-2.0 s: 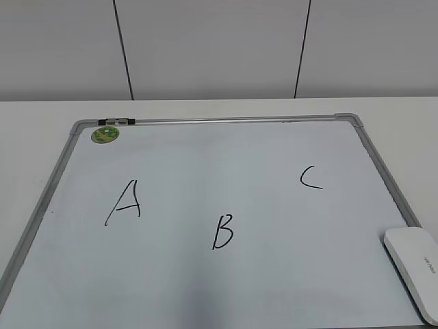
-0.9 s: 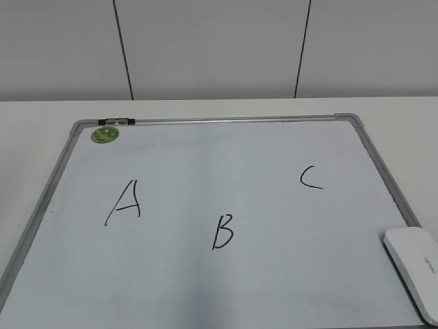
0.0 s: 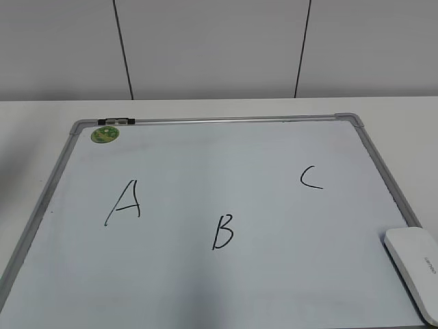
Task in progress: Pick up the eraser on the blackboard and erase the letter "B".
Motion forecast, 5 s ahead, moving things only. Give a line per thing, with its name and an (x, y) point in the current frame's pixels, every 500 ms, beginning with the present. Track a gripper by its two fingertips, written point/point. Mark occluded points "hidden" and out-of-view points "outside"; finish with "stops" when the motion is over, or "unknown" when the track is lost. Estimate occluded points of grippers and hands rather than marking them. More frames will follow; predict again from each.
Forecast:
robot's left gripper: outside outside/(15, 105) (21, 140)/(37, 140) (39, 170)/(54, 170) (49, 177)/(63, 177) (51, 178)/(63, 177) (56, 177)/(59, 177) stops
robot's right gripper: outside outside outside outside outside outside outside outside outside outside (431, 266)/outside

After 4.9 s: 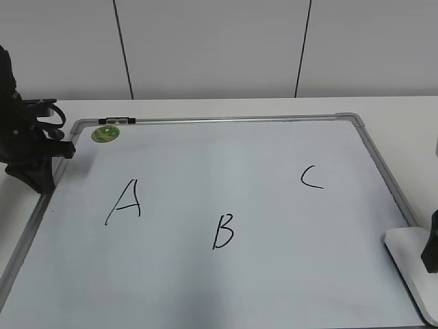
white board eraser: (420, 274) (420, 274) (420, 274) (420, 274) (420, 274) (420, 271) (410, 245) (344, 213) (270, 211) (258, 225) (248, 230)
robot's right gripper: (434, 262)/outside (425, 261)/outside (417, 258)/outside (407, 266)/outside (406, 284)/outside (409, 282)/outside (396, 250)/(434, 248) (324, 218)/(356, 208) (249, 218)/(276, 204) (239, 233)/(265, 218) (226, 243)/(253, 226)

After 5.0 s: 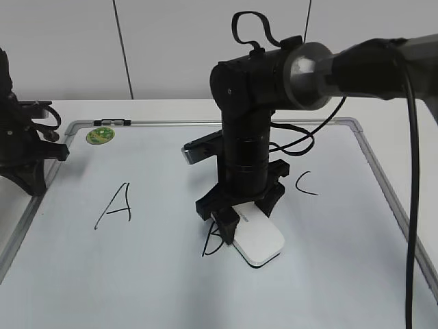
white board eraser: (248, 230) (246, 232) (229, 234) (213, 243) (218, 241) (228, 232) (240, 222) (279, 193) (374, 182) (396, 200) (394, 202)
robot's right gripper: (227, 242)/(254, 225) (224, 245)/(251, 228) (208, 241)/(236, 226) (189, 251)/(219, 235) (201, 246)/(230, 227) (204, 243)/(233, 225) (225, 225)/(254, 212) (255, 200)/(282, 187) (350, 183)/(385, 175) (379, 203)/(415, 200) (371, 206)/(406, 204)

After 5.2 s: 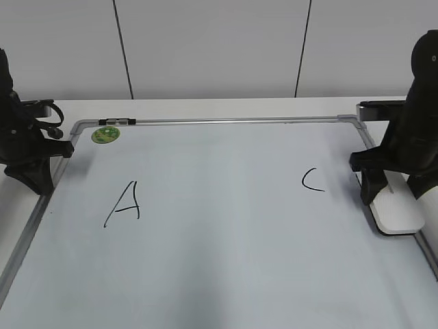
robot's left gripper: (58, 179)/(58, 179) (58, 179)/(58, 179) (58, 178)/(59, 178) (30, 142)/(58, 142) (11, 127)/(49, 126) outside outside outside stops
robot's right gripper: (368, 201)/(402, 199) (364, 207)/(397, 205) (361, 209)/(401, 207) (368, 201)/(410, 198) (387, 200)/(428, 197) (396, 144)/outside outside (267, 109)/outside outside stops

